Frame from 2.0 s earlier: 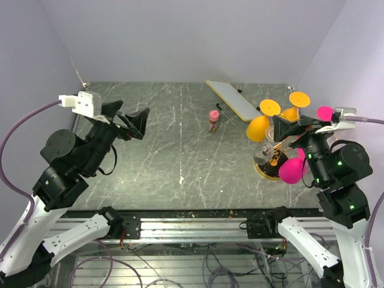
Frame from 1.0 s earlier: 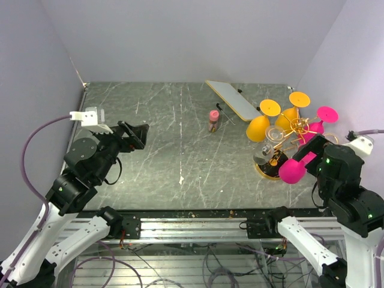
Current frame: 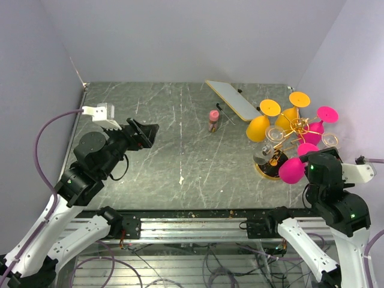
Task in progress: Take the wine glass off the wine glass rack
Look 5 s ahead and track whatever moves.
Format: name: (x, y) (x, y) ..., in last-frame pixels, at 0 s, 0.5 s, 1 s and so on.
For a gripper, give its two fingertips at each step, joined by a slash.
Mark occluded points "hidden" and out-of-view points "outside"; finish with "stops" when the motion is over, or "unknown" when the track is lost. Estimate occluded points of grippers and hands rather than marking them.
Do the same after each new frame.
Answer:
pink wine glass: (296, 165) (296, 165) (299, 168) (303, 170) (305, 170) (305, 167) (301, 163) (298, 161) (295, 158) (288, 156) (277, 153)
robot's left gripper: (138, 125)/(157, 124) (142, 125)/(161, 124) (140, 125)/(159, 124) (140, 125)/(159, 124) (139, 126)/(158, 125) (137, 127)/(156, 125) (134, 128)/(154, 125) (134, 128)/(154, 126) (134, 128)/(154, 126) (137, 129)/(156, 126) (166, 126)/(179, 127)
robot's right gripper: (311, 152)/(321, 171) (311, 152)/(316, 164) (316, 154)/(317, 158) (317, 154)/(317, 156) (315, 149)/(316, 151) (312, 145)/(312, 145) (312, 142)/(312, 142) (309, 140)/(309, 141) (308, 138)/(308, 138) (302, 137)/(302, 138) (295, 142)/(294, 142)

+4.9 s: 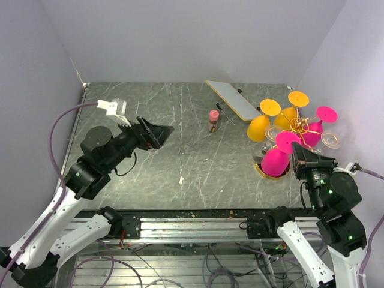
pink wine glass: (279, 157) (270, 141) (248, 133) (242, 136) (234, 148) (196, 174) (168, 151) (162, 123) (158, 119) stops
robot's left gripper: (158, 126)/(173, 127) (203, 135)/(207, 137) (220, 142)/(218, 140) (225, 144)/(220, 143) (219, 152)/(219, 152) (192, 172)/(192, 172) (164, 155)/(164, 155) (171, 114)/(171, 114) (168, 117)/(168, 117) (165, 119)/(168, 119) (156, 110)/(173, 111)
robot's right gripper: (294, 142)/(294, 143) (295, 130)/(294, 131) (276, 119)/(275, 119) (274, 124)/(273, 124) (271, 137)/(267, 146) (278, 154)/(292, 162) (282, 154)/(299, 160) (282, 149)/(300, 157) (292, 145)/(311, 154) (285, 147)/(306, 154) (295, 141)/(315, 153)

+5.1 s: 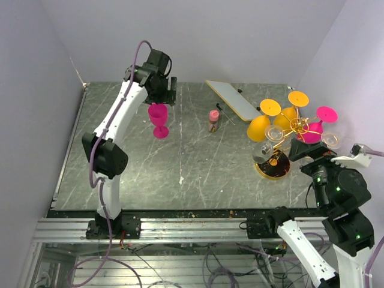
robot's left gripper: (153, 104)/(172, 105) (152, 96)/(173, 95) (164, 99)/(181, 100) (157, 97)/(175, 104) (158, 99)/(176, 108) (158, 100)/(175, 108) (157, 100)/(175, 108) (153, 99)/(172, 107) stops
robot's right gripper: (295, 138)/(314, 150) (288, 133)/(309, 144) (292, 130)/(311, 149) (289, 123)/(306, 139) (272, 124)/(292, 132) (278, 129)/(289, 138) (277, 130)/(284, 136) (280, 132)/(282, 134) stops

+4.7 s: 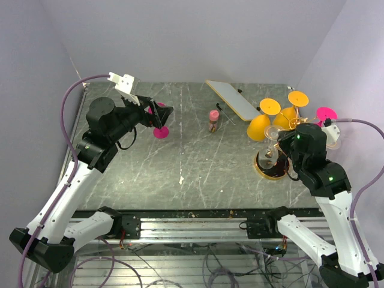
clear wine glass: (270, 150) (269, 149) (271, 150) (273, 150) (276, 148) (274, 147) (269, 141) (265, 135) (264, 132) (266, 130) (267, 129)
robot's right gripper: (282, 133)/(283, 134) (281, 131)/(283, 133) (282, 130)/(284, 132) (283, 130)/(284, 131) (284, 127)/(285, 128) (285, 126)/(285, 127) (284, 123)/(284, 124) (281, 123)/(281, 123) (285, 120)/(285, 120) (287, 121)/(287, 122) (285, 118)/(285, 118)

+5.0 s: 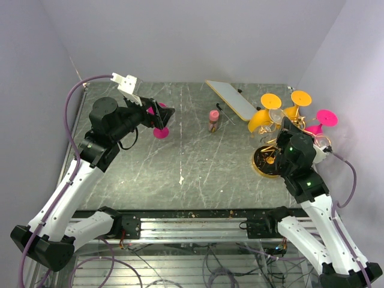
clear wine glass: (267, 129) (260, 127) (253, 124) (245, 120) (238, 119) (230, 118) (225, 118) (225, 120) (208, 136) (169, 150) hidden
robot's left gripper: (156, 101)/(174, 109) (156, 101)/(174, 109) (156, 101)/(174, 109) (170, 109)/(184, 113) (188, 115)/(188, 112) (203, 122)/(198, 120) (211, 126)/(205, 126) (210, 125)/(209, 125) (201, 138)/(201, 138) (160, 154)/(161, 154) (132, 152)/(133, 152)
robot's right gripper: (286, 118)/(285, 119) (279, 115)/(279, 115) (269, 112)/(269, 112) (265, 105)/(265, 106) (261, 93)/(260, 94) (260, 95)/(259, 96) (262, 101)/(261, 102) (264, 105)/(260, 107) (294, 108)/(293, 116) (307, 112)/(322, 119) (307, 112)/(329, 121)

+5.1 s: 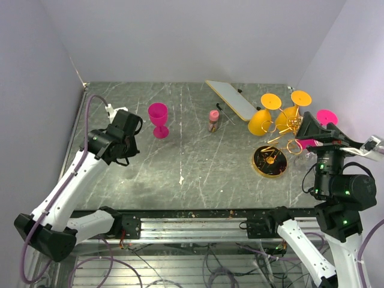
clear wine glass: hidden (126, 125) (131, 122) (135, 119) stops
robot's left gripper: (131, 151)/(132, 151) (130, 132)/(131, 132) (138, 119)/(138, 119) (142, 117)/(142, 117) (141, 118)/(143, 118) (135, 117)/(147, 115) (132, 107)/(147, 104) (145, 99)/(161, 99) (156, 85)/(173, 92) (143, 86)/(163, 95) (142, 87)/(163, 96)
robot's right gripper: (308, 111)/(330, 121) (333, 111)/(345, 130) (322, 107)/(345, 119) (310, 107)/(337, 114) (309, 109)/(335, 116) (305, 108)/(331, 115) (307, 107)/(331, 114) (293, 106)/(318, 112) (279, 102)/(304, 111) (266, 97)/(292, 104) (251, 97)/(270, 96)

